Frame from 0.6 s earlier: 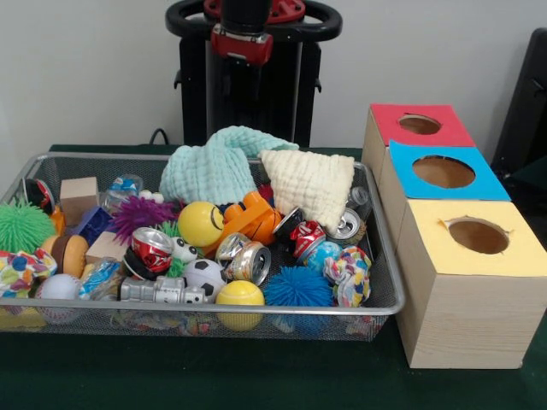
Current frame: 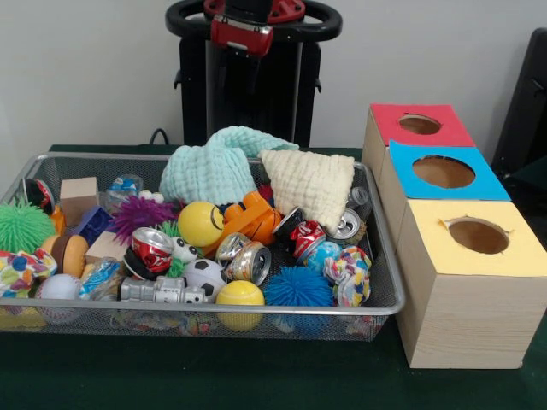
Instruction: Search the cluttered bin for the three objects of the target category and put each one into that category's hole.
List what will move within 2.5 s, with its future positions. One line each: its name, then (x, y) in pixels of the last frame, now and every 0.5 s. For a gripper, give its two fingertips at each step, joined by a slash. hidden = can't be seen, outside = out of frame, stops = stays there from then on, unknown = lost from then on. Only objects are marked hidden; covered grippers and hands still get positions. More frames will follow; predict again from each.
gripper: (241, 89)/(219, 83) (237, 82)/(215, 76) (233, 76)/(212, 68) (224, 85)/(203, 77) (211, 101)/(189, 93) (206, 108)/(182, 100)

